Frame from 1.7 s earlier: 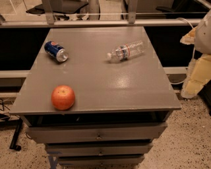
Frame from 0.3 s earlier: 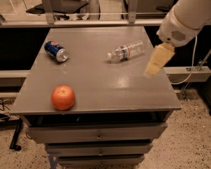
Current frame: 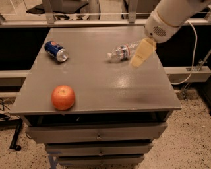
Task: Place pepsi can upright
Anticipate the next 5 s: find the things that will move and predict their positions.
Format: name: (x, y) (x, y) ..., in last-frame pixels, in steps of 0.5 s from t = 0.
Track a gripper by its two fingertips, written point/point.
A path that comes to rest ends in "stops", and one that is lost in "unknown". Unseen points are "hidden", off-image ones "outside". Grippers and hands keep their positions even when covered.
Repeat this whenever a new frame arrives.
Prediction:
robot gripper with yellow fingers: (133, 66)/(148, 30) (121, 62)/(141, 27) (104, 56)/(126, 25) (83, 49)/(107, 22) (63, 42)/(88, 19) (55, 43)/(83, 23) (48, 44)/(77, 26) (43, 46)/(72, 29) (40, 50)/(69, 31) (38, 53)/(66, 34) (38, 56)/(65, 36)

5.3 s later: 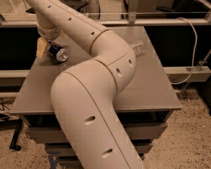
blue pepsi can: (56, 51) (57, 51) (58, 50) (59, 45) (62, 37) (66, 36) (67, 43) (72, 38) (70, 38) (68, 42) (69, 47)
robot gripper with yellow fingers: (40, 58)/(66, 38) (45, 59)/(64, 41) (49, 55)/(60, 44) (48, 48)/(60, 38) (50, 38)/(62, 30) (54, 36)/(64, 28) (55, 43)/(65, 32) (59, 37)/(70, 27) (58, 38)/(69, 27) (57, 41)/(67, 28) (58, 49)/(67, 32)

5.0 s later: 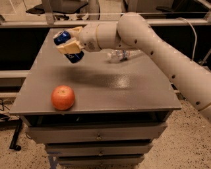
blue pepsi can: (69, 47) (73, 53) (77, 57) (81, 59) (84, 61) (86, 63) (88, 63) (93, 65) (99, 70) (100, 70) (103, 69)
robot gripper with yellow fingers: (58, 49)/(67, 32) (63, 55)/(73, 39) (67, 59)/(77, 43) (71, 61)/(81, 45) (74, 63)/(85, 47) (76, 65)/(88, 49) (78, 65)/(89, 49) (81, 67)/(94, 48) (83, 75)/(102, 47) (86, 69)/(101, 50) (91, 66)/(101, 52)

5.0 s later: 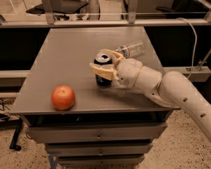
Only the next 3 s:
robot gripper with yellow fingers: (91, 66)/(101, 52) (93, 64)/(102, 52) (92, 65)/(102, 53) (93, 66)/(102, 53) (91, 67)/(104, 52) (92, 76)/(115, 49) (101, 78)/(125, 45)

